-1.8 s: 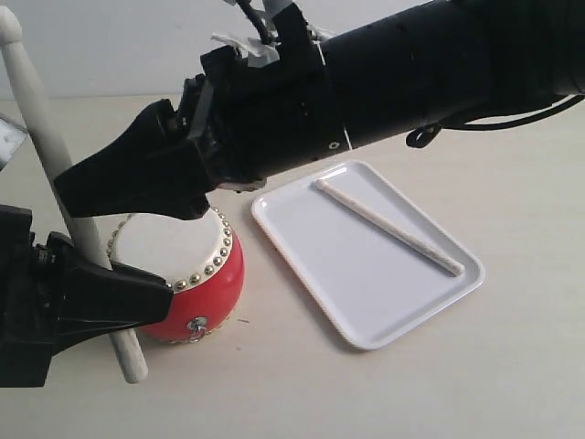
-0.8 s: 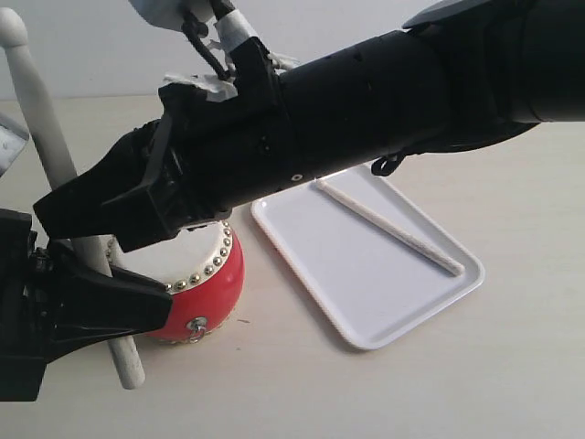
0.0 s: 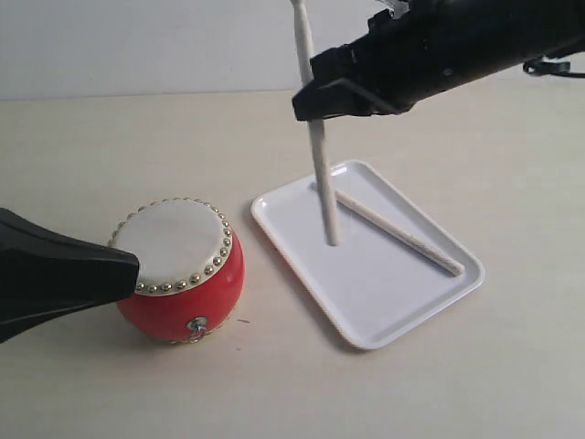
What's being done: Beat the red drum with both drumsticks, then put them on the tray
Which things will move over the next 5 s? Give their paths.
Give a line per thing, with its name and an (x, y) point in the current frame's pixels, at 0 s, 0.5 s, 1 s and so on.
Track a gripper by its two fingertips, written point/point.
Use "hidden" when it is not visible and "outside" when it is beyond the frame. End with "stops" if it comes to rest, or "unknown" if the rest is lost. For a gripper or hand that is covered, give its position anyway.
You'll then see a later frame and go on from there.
wooden drumstick: (315, 119) (401, 206) (398, 223) (395, 240) (390, 250) stops
robot's left gripper: (140, 279)/(140, 280) (121, 266)/(121, 267) (121, 276)/(121, 276) (118, 270)/(119, 270) (117, 271)/(118, 271) (115, 274)/(115, 274) (90, 235)/(90, 235) (12, 194)/(12, 194) (3, 189)/(3, 189) (3, 189)/(3, 189) outside
robot's right gripper: (291, 110)/(304, 110) (375, 206)/(386, 199) (365, 239)/(374, 230) (362, 247)/(377, 234) (360, 242)/(375, 229) (362, 243)/(376, 229) (362, 187)/(366, 185) (422, 175)/(422, 175) (450, 129)/(450, 128) stops

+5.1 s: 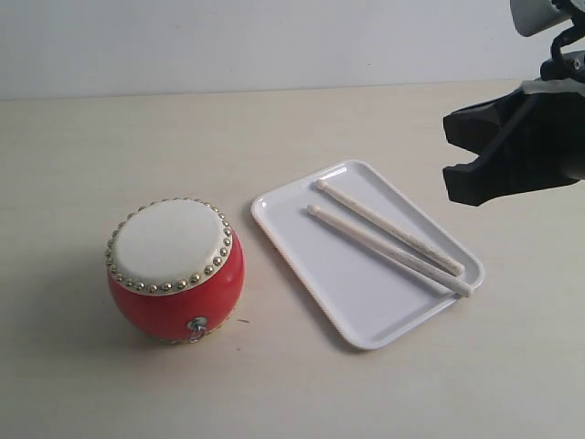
robot's right gripper: (450, 129)/(450, 129) (450, 129)/(450, 129) (449, 129)/(450, 129) (448, 122)/(449, 122) (448, 121)/(449, 121) (450, 119)/(450, 119) outside outside outside outside outside

